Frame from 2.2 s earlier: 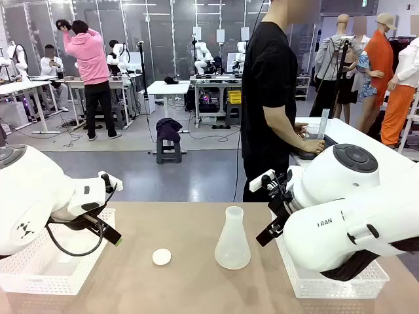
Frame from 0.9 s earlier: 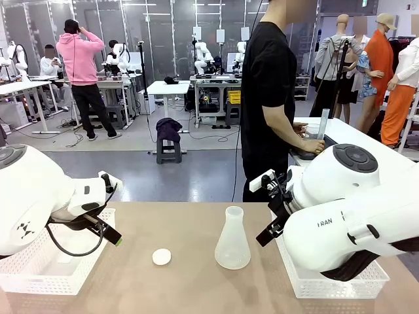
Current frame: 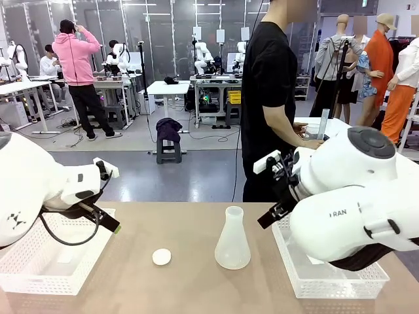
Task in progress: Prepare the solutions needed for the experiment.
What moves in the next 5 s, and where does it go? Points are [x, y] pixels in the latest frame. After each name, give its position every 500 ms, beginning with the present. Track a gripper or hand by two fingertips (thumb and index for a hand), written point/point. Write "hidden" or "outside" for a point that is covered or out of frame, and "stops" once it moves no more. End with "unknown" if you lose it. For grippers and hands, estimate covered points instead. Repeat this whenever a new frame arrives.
plastic graduated cylinder: [322, 128] [322, 128] [313, 126] [304, 125] [295, 123] [256, 129] [221, 134] [193, 139] [184, 154] [185, 165] [179, 170]
clear plastic beaker: [312, 133] [312, 133] [311, 132] [309, 130] [308, 128] [281, 135] [254, 141] [228, 146] [225, 166] [230, 180] [225, 185]
hand on the left: [322, 141]/[323, 147] [320, 141]/[321, 147] [313, 138]/[314, 144] [305, 135]/[306, 141] [297, 132]/[298, 139] [259, 136]/[257, 143] [225, 140]/[222, 148] [198, 146]/[194, 154] [191, 161]/[185, 169] [193, 173]/[186, 181] [187, 179]/[180, 187]
hand on the right: [308, 124]/[306, 130] [308, 124]/[306, 130] [305, 122]/[306, 126] [302, 119]/[306, 123] [299, 117]/[306, 120] [279, 123]/[287, 127] [257, 128]/[265, 132] [232, 131]/[239, 136] [230, 149]/[238, 156] [236, 162]/[244, 168] [231, 166]/[240, 172]
robot's left gripper: [117, 230]/[96, 216] [110, 219]/[95, 209] [103, 205]/[93, 200] [103, 207]/[92, 202] [101, 190]/[104, 199] [95, 183]/[101, 203] [84, 177]/[94, 201] stops
robot's right gripper: [286, 209]/[263, 226] [284, 193]/[259, 201] [288, 188]/[264, 188] [287, 187]/[263, 188] [280, 185]/[264, 172] [277, 187]/[268, 165] [282, 188]/[273, 167] [286, 192]/[275, 174] [302, 188]/[291, 188] [295, 193]/[293, 206] [295, 193]/[293, 205]

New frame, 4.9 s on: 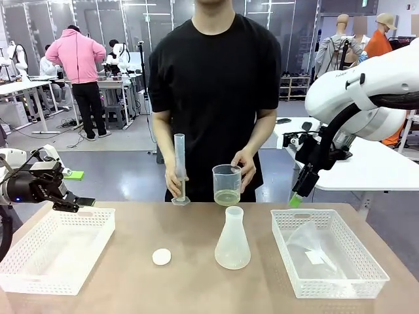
translucent plastic funnel: [310, 243] [310, 243] [310, 243] [310, 243] [310, 243] [310, 243] [310, 243] [310, 243] [308, 243] [309, 237] [308, 218]
plastic graduated cylinder: [180, 169] [174, 172] [171, 173] [167, 175] [172, 176] [178, 177] [178, 179] [179, 178] [182, 177] stops
clear plastic beaker: [227, 185] [219, 186] [223, 186] [225, 183] [223, 183] [219, 188] [218, 190] [218, 189] [219, 186] stops
hand on the left: [188, 179]/[181, 186] [181, 181]/[175, 188] [179, 182]/[173, 189] [176, 183]/[171, 192] [180, 184]/[176, 192] [185, 185]/[181, 193] [187, 186]/[182, 192] [187, 186]/[182, 191] [190, 184]/[185, 192] stops
hand on the right: [232, 166]/[242, 172] [224, 166]/[233, 173] [227, 166]/[236, 172] [228, 164]/[239, 167] [226, 164]/[237, 167] [223, 168]/[233, 173] [223, 170]/[233, 177] [224, 169]/[233, 176] [225, 167]/[234, 174] stops
robot's right gripper: [295, 193]/[293, 205] [298, 199]/[304, 213] [303, 205]/[315, 220] [305, 214]/[318, 228] [303, 224]/[317, 236] [301, 227]/[316, 237] [305, 230]/[319, 237] [308, 232]/[316, 236] [311, 234]/[312, 235] [313, 233]/[314, 234] [311, 215]/[311, 215]

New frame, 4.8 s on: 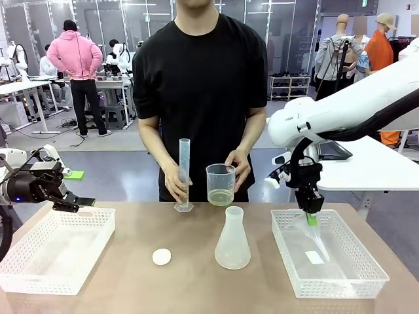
translucent plastic funnel: [310, 231] [304, 199] [295, 166] [293, 169] [280, 160] [268, 151] [253, 150] [235, 156] [231, 164] [232, 166] [233, 171]
clear plastic beaker: [221, 184] [220, 184] [220, 184] [223, 185] [227, 183] [231, 180] [233, 178] [233, 176] stops
hand on the left: [192, 184]/[187, 190] [191, 184]/[186, 190] [190, 185]/[185, 192] [191, 186]/[186, 192] [190, 181]/[185, 190] [188, 177]/[183, 188] [187, 174]/[182, 187] [186, 174]/[182, 186] [186, 176]/[181, 187] stops
hand on the right: [227, 165]/[236, 172] [226, 165]/[235, 172] [226, 165]/[235, 172] [228, 166]/[238, 172] [233, 163]/[242, 170] [238, 161]/[246, 167] [240, 160]/[247, 167] [241, 159]/[247, 168] [240, 157]/[247, 166] stops
robot's right gripper: [312, 226]/[313, 226] [306, 193]/[307, 194] [299, 162]/[299, 164] [298, 167]/[298, 168] [298, 165]/[299, 166] [279, 153]/[279, 154] [252, 147]/[252, 149] [234, 154]/[235, 156] [238, 168]/[239, 170] [239, 168]/[239, 170] [240, 174]/[240, 176]

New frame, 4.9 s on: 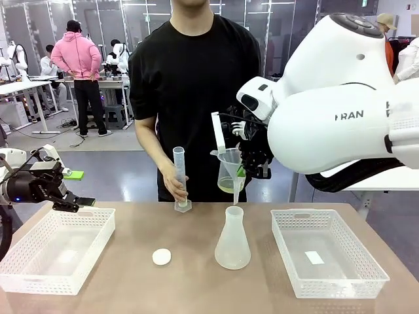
translucent plastic funnel: [233, 169] [232, 175] [230, 182] [229, 186] [229, 193] [229, 199] [229, 204] [231, 205] stops
plastic graduated cylinder: [181, 179] [180, 180] [180, 182] [181, 182] [183, 185] [184, 187] [185, 188] [184, 187] stops
clear plastic beaker: [232, 173] [231, 174] [232, 175] [232, 176] [234, 178] [235, 180] [236, 181] [236, 181] [236, 181] [236, 180] [241, 178]
hand on the left: [188, 178]/[183, 188] [187, 178]/[183, 189] [187, 180]/[183, 190] [188, 180]/[184, 191] [190, 182]/[186, 193] [191, 184]/[186, 194] [191, 185]/[187, 196] [190, 184]/[186, 195] stops
robot's right gripper: [240, 172]/[240, 174] [239, 179]/[240, 181] [236, 186]/[237, 188] [235, 189]/[235, 191] [234, 195]/[234, 197] [234, 205]/[235, 207] [234, 204]/[236, 213] [234, 202]/[237, 218] [234, 202]/[237, 218] [234, 201]/[237, 217] [241, 187]/[244, 203]

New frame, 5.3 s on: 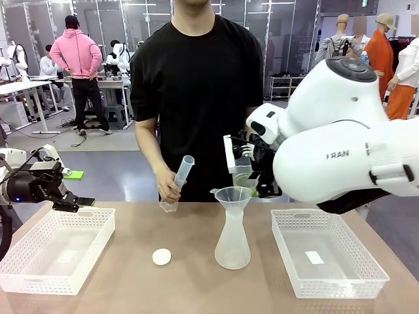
plastic graduated cylinder: [178, 184] [181, 177] [181, 176] [181, 175] [181, 173] [181, 171] [184, 169] [186, 166] [188, 165] [188, 168] [183, 173]
clear plastic beaker: [247, 176] [255, 167] [255, 169] [256, 169] [258, 169] [259, 168] [260, 169] [260, 168] [259, 168] [248, 169] [237, 175]
hand on the left: [185, 181]/[179, 192] [183, 171]/[179, 187] [185, 170]/[179, 187] [187, 169]/[179, 186] [187, 167]/[178, 183] [189, 165]/[179, 181] [191, 163]/[180, 179] [194, 162]/[182, 176] [196, 161]/[184, 175] [191, 162]/[187, 178] [187, 170]/[185, 182]
hand on the right: [249, 154]/[259, 158] [253, 143]/[265, 149] [249, 147]/[262, 152] [244, 150]/[259, 153] [243, 149]/[258, 151] [241, 150]/[257, 150] [237, 154]/[252, 152] [233, 157]/[246, 154] [233, 155]/[246, 152] [241, 149]/[252, 153] [243, 154]/[251, 162]
robot's right gripper: [253, 179]/[255, 195] [300, 188]/[302, 202] [324, 202]/[324, 216] [322, 201]/[322, 215] [332, 232]/[329, 241] [318, 237]/[310, 234] [303, 226]/[297, 217] [299, 230]/[297, 218] [297, 223]/[296, 211] stops

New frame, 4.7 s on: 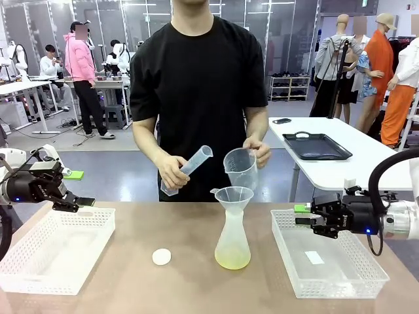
plastic graduated cylinder: [187, 170] [181, 175] [168, 177] [166, 176] [191, 171] [230, 182] [270, 197] [294, 206] stops
clear plastic beaker: [241, 169] [235, 179] [234, 181] [234, 181] [269, 182] [293, 197] [311, 215] [322, 226] stops
hand on the left: [187, 163]/[189, 179] [187, 175]/[183, 183] [175, 176]/[170, 183] [173, 175]/[169, 182] [196, 170]/[195, 178] [232, 179]/[233, 188] [270, 192]/[273, 201] [277, 194]/[282, 201] [215, 190]/[219, 196] [157, 198]/[152, 206] [150, 199]/[145, 207]
hand on the right: [245, 147]/[255, 155] [241, 159]/[249, 166] [239, 160]/[248, 166] [239, 160]/[248, 164] [269, 163]/[278, 163] [292, 177]/[302, 177] [311, 194]/[322, 195] [318, 196]/[329, 199] [286, 188]/[294, 194] [247, 193]/[253, 200] [241, 189]/[247, 196]
robot's right gripper: [296, 221]/[295, 209] [296, 221]/[296, 209] [296, 219]/[296, 207] [298, 197]/[294, 188] [292, 181]/[287, 176] [296, 186]/[291, 180] [286, 169]/[281, 166] [272, 165]/[268, 166] [276, 165]/[272, 165] [276, 165]/[272, 165] [271, 167]/[267, 168]

